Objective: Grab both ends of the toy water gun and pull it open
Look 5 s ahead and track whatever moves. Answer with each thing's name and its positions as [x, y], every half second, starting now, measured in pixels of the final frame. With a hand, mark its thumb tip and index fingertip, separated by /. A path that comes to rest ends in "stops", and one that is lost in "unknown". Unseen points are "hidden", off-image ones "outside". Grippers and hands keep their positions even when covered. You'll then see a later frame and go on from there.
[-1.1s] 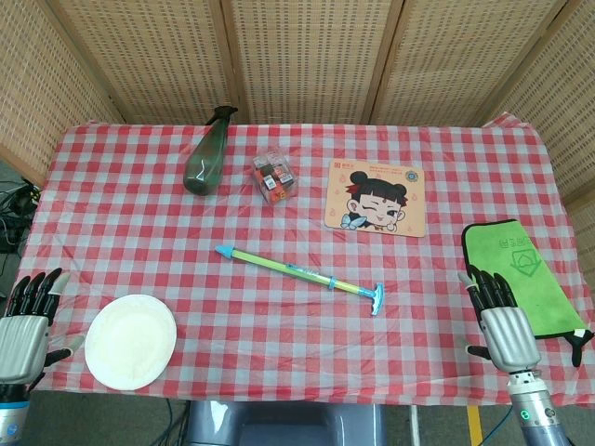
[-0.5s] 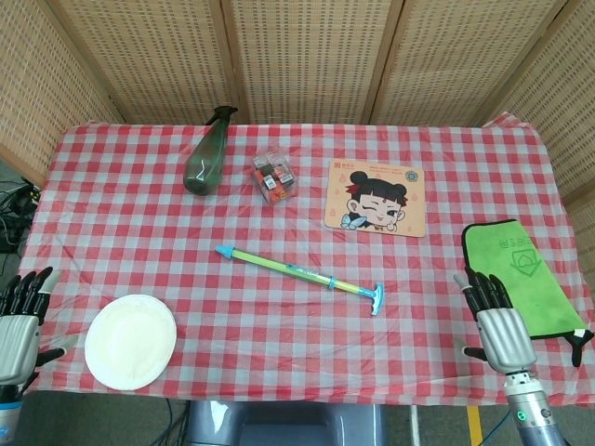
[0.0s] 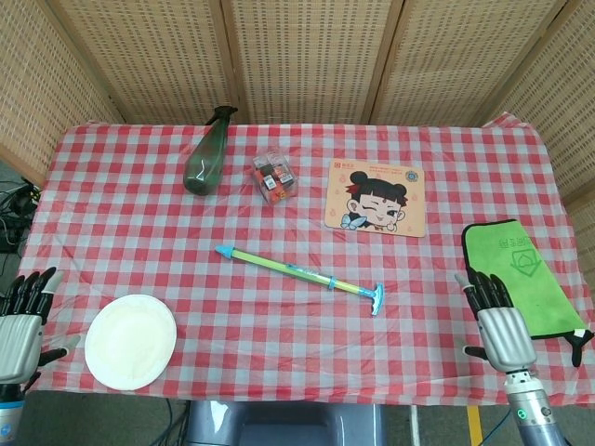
green and blue toy water gun: [302, 273] [302, 273] [302, 273] [302, 273] [302, 273] [303, 273] [302, 272] [297, 259] [293, 244] [292, 232] [291, 233]
left robot hand: [78, 338]/[62, 272] [77, 336]/[60, 269] [77, 333]/[60, 265] [76, 332]/[61, 263] [75, 331]/[59, 263] [74, 331]/[58, 263] [74, 331]/[59, 263] [74, 324]/[59, 256] [89, 289]/[80, 225] [114, 240]/[115, 182] [164, 218]/[170, 182]
right robot hand: [457, 347]/[456, 275] [433, 317]/[432, 259] [396, 299]/[395, 263] [369, 300]/[369, 277] [360, 301]/[360, 281] [361, 302]/[363, 282] [363, 300]/[366, 284] [365, 287]/[367, 272] [367, 272]/[368, 256] [366, 259]/[367, 242] [365, 258]/[366, 242]

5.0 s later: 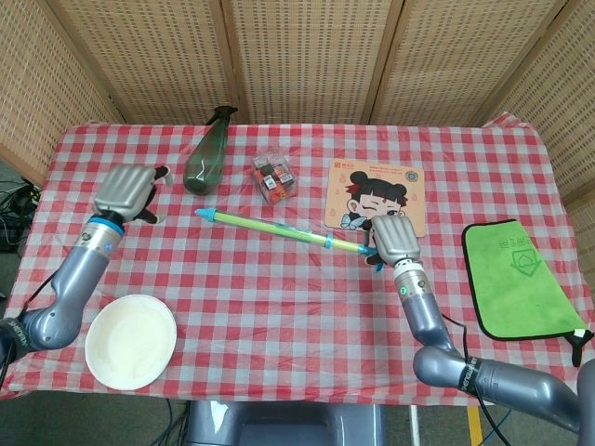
green and blue toy water gun: [291, 233] [285, 236] [284, 239] [281, 244] [280, 245] [277, 246] [275, 245] [271, 245] [270, 245] [272, 246] [285, 251]
left robot hand: [164, 218]/[170, 182] [195, 230]/[208, 196] [202, 236]/[216, 204] [209, 245]/[224, 216] [209, 250]/[222, 227] [202, 252]/[213, 230] [180, 253]/[188, 231] [162, 255]/[170, 232] [151, 258]/[159, 237] [145, 262]/[152, 242] [149, 266]/[161, 232]
right robot hand: [365, 258]/[366, 242] [361, 259]/[362, 243] [360, 262]/[360, 246] [358, 265]/[357, 249] [358, 266]/[358, 250] [362, 265]/[362, 250] [375, 262]/[375, 246] [386, 259]/[388, 243] [397, 257]/[399, 241] [411, 252]/[414, 235] [418, 253]/[420, 224]

